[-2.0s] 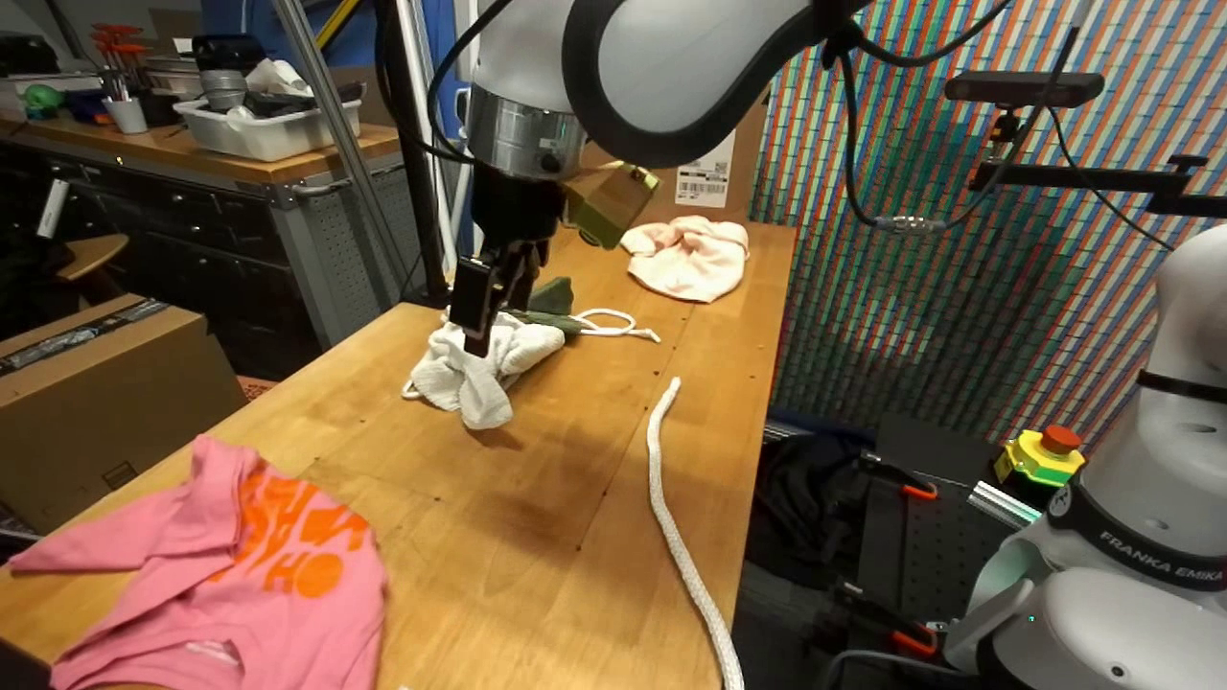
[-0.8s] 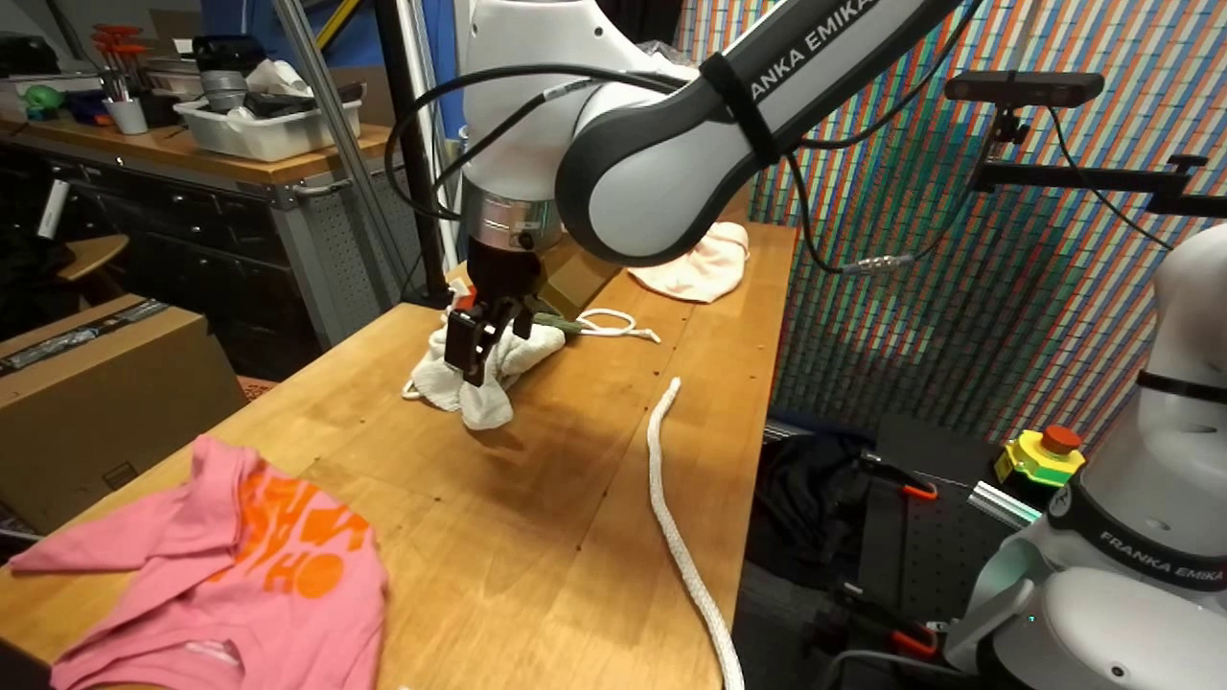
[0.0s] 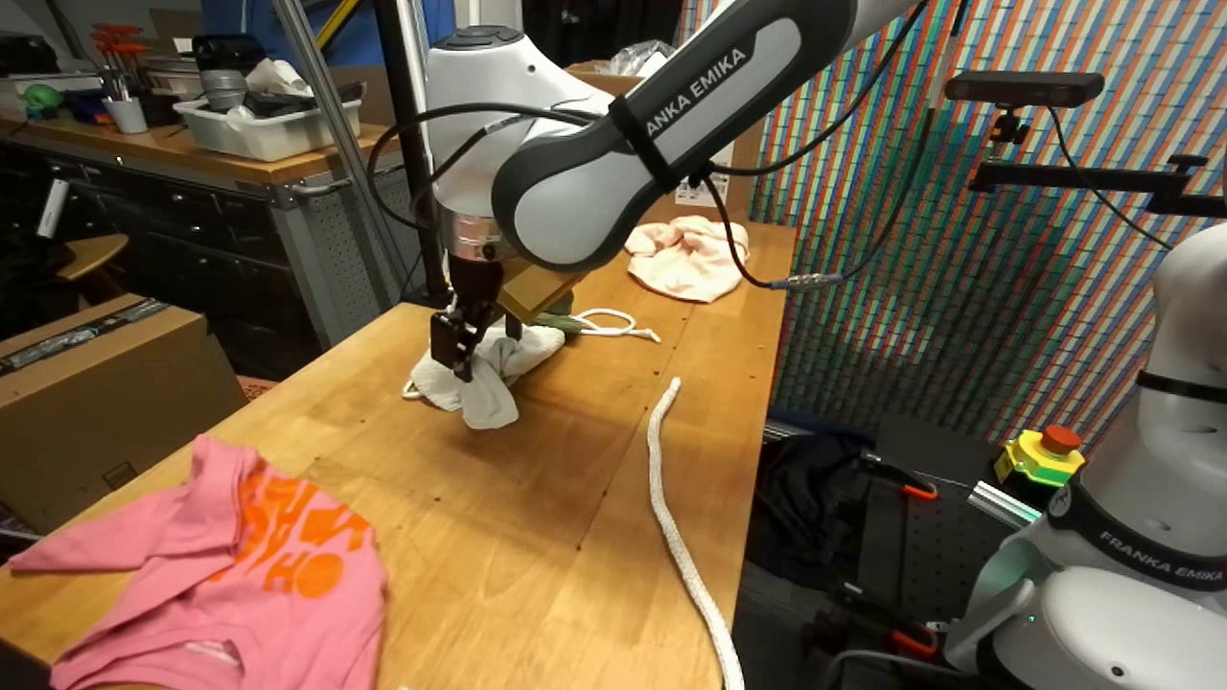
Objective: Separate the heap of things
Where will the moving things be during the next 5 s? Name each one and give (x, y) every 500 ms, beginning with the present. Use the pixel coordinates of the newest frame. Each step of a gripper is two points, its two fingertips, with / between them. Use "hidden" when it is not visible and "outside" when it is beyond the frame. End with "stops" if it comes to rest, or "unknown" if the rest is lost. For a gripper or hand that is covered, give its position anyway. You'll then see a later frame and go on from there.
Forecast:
white towel: (483, 366) (487, 372) (486, 366) (480, 339) (473, 281) (478, 284) (521, 370) (537, 428) (525, 456) (513, 483) (512, 487)
gripper: (511, 337)/(466, 376) (524, 353)/(482, 391) (513, 365)/(496, 381) (502, 328)/(495, 334) (491, 231)/(482, 236) (503, 221)/(495, 226) (551, 308)/(548, 315) (567, 391)/(564, 400) (534, 420)/(529, 428) (514, 432)/(507, 440) (515, 433)/(499, 447)

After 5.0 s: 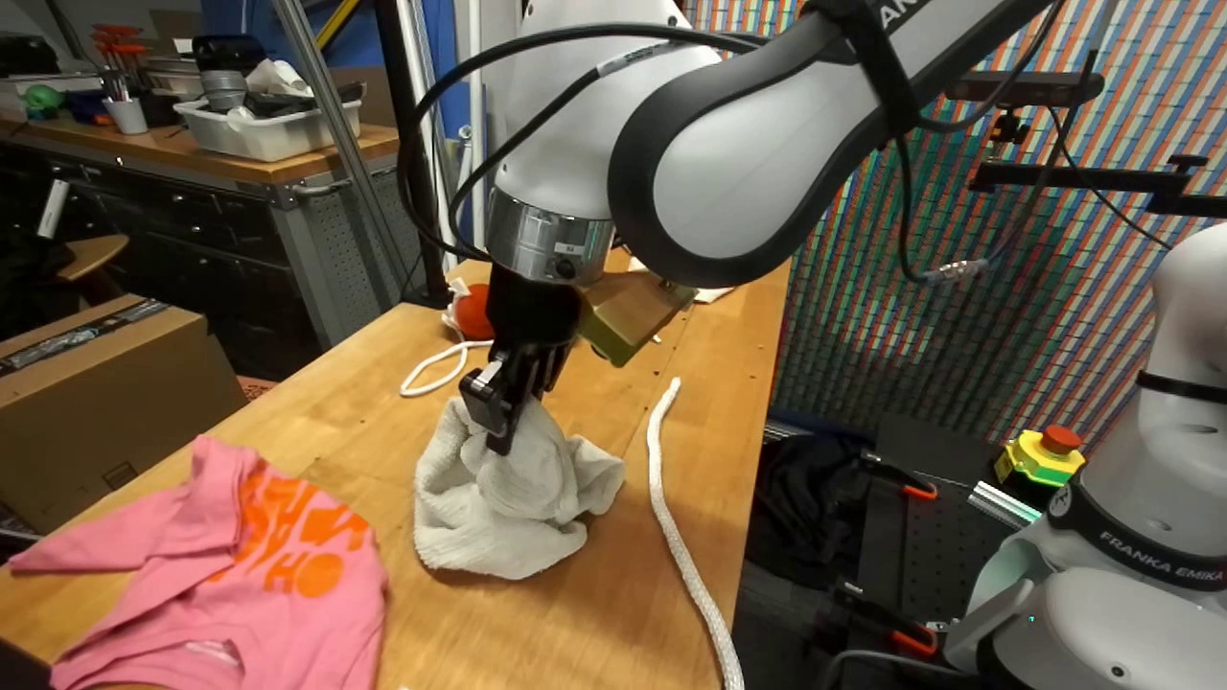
gripper: (515, 433)/(499, 447) (521, 376)/(473, 413) (501, 259)/(444, 289) (496, 234)/(444, 265) (496, 243)/(458, 280) (504, 258)/(475, 298) (504, 280)/(481, 322) (502, 281)/(481, 324) (492, 289)/(469, 331) (489, 299)/(475, 324) (486, 306)/(483, 311)

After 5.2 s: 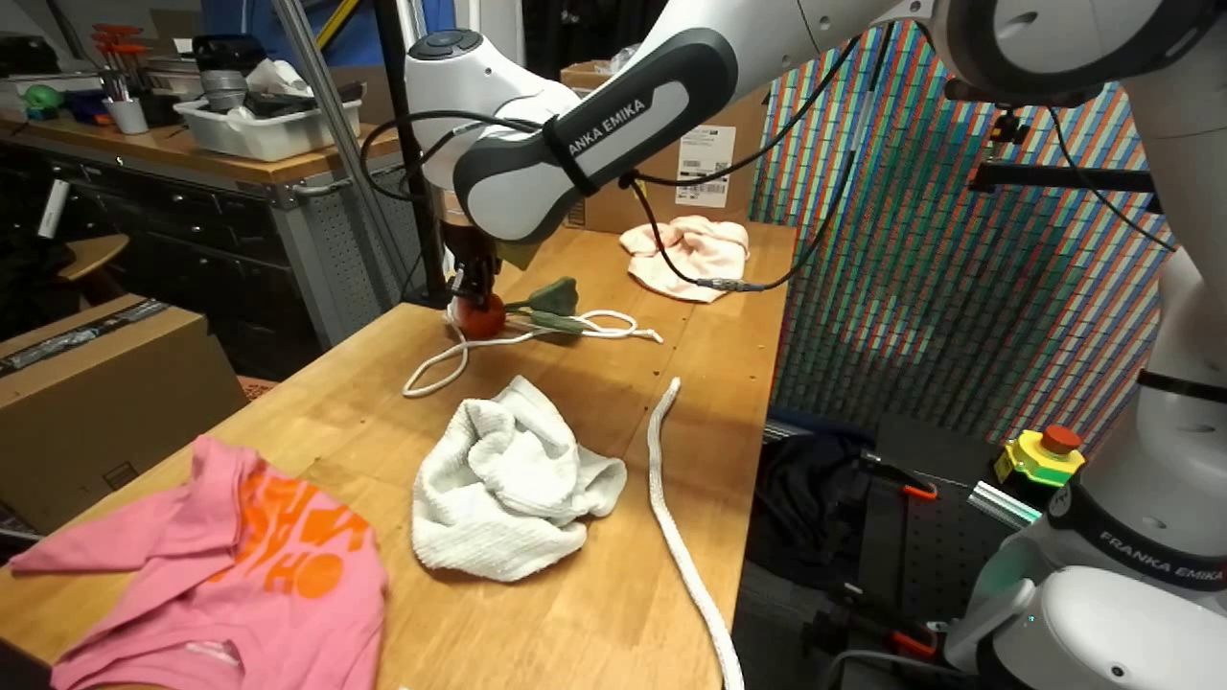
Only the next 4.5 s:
red plush radish with green leaves: (514, 310) (507, 291) (511, 247) (514, 220) (521, 214) (531, 220) (539, 241) stops
gripper: (486, 303)/(483, 307) (478, 271)/(476, 274) (481, 214)/(478, 218) (490, 191)/(487, 195) (500, 186)/(496, 189) (526, 173)/(509, 186) (537, 161)/(499, 191) (508, 160)/(466, 193) (519, 150)/(476, 187) (585, 119)/(541, 149)

